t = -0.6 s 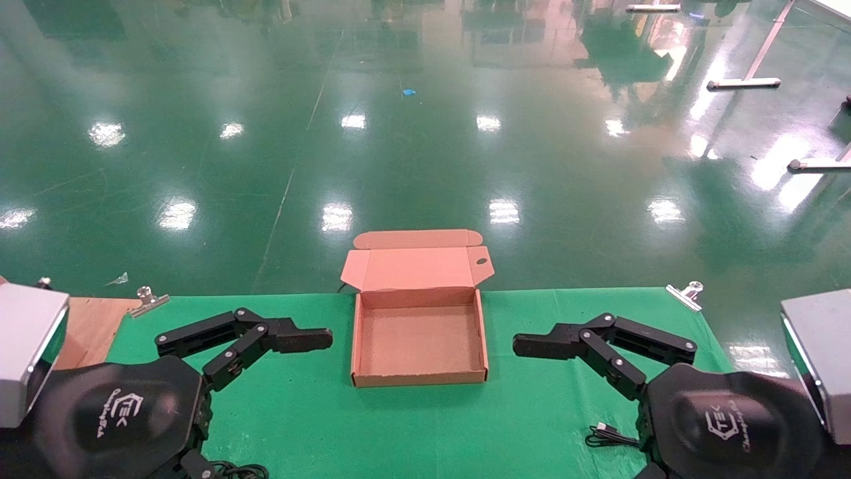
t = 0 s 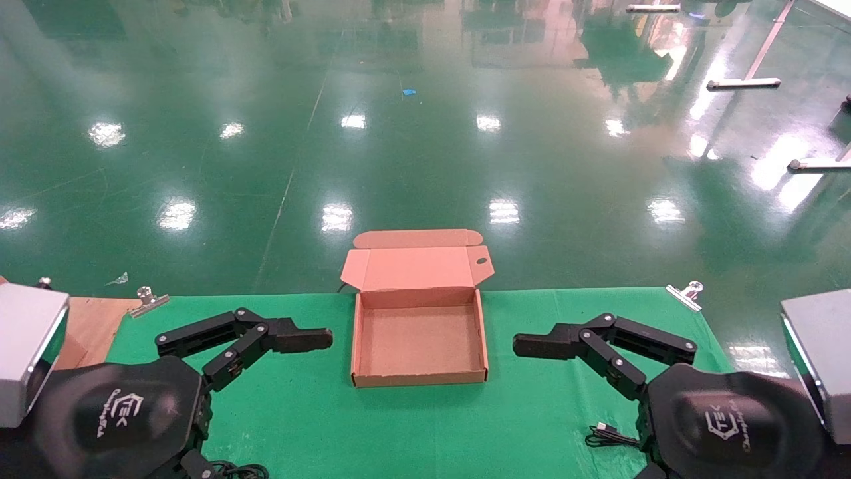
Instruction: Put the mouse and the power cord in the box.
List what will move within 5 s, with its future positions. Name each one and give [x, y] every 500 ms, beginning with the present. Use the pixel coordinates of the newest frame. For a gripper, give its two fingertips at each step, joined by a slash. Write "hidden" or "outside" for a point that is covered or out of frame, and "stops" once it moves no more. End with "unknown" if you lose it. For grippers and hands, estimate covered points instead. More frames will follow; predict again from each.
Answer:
black wired mouse: hidden hidden [735, 450] [735, 450] [735, 450] [735, 450] [735, 450] [735, 450] [714, 433] [592, 350] [497, 258]
black bundled power cord: [231, 475] [231, 475] [231, 475] [231, 475] [231, 475] [234, 475] [236, 475] [239, 475] [245, 447] [285, 341] [374, 262]
robot's left gripper: [324, 469]/[325, 349] outside/[353, 404] outside/[306, 453] outside/[243, 453] outside/[224, 444] outside/[225, 442] outside/[225, 453] outside/[227, 469] [227, 460]/[232, 444] [270, 350]/[274, 335] [348, 279]/[352, 264]
robot's right gripper: outside/[529, 384] outside/[546, 421] outside/[617, 433] outside/[635, 423] [641, 475]/[623, 420] [636, 470]/[619, 417] [636, 470]/[621, 427] [632, 463]/[626, 443] [619, 420]/[617, 415] [576, 301]/[575, 297] [512, 231]/[512, 227]

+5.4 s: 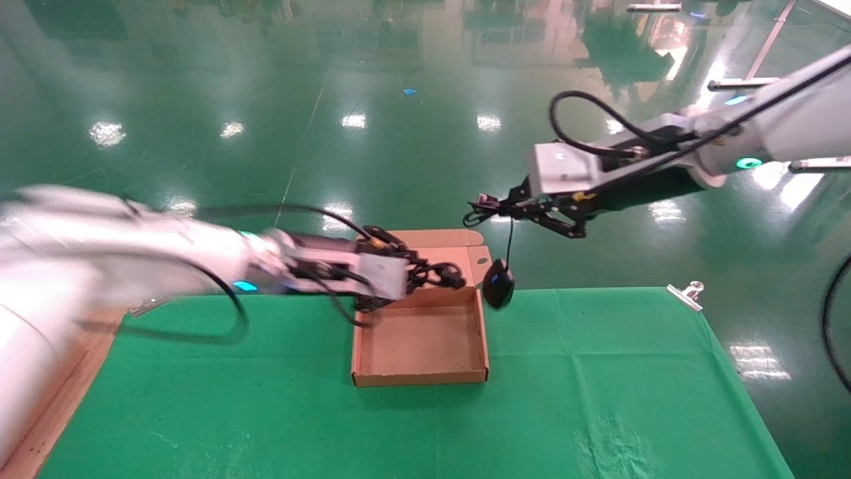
black wired mouse: [497, 282] [539, 337] [520, 313] [482, 338] [412, 323] [429, 350] [443, 355] stops
black bundled power cord: [433, 275] [449, 295] [436, 309] [452, 337] [447, 336] stops
robot's left gripper: [408, 266]/[410, 253] [432, 301]/[433, 289] [434, 315]/[436, 301] [421, 314]/[421, 289] [371, 312]/[362, 271] [363, 313]/[353, 266] [371, 312]/[357, 264] [382, 305]/[359, 252] [377, 312]/[352, 249] [355, 366]/[339, 281] [320, 478]/[323, 354]
robot's right gripper: [513, 230]/[512, 226] [538, 265]/[537, 260] [533, 286]/[532, 282] [483, 270]/[482, 266] [430, 291]/[429, 288] [421, 309]/[420, 303] [418, 324]/[417, 302] [424, 350]/[431, 299] [452, 379]/[465, 308] [500, 447]/[507, 347] outside/[530, 387]

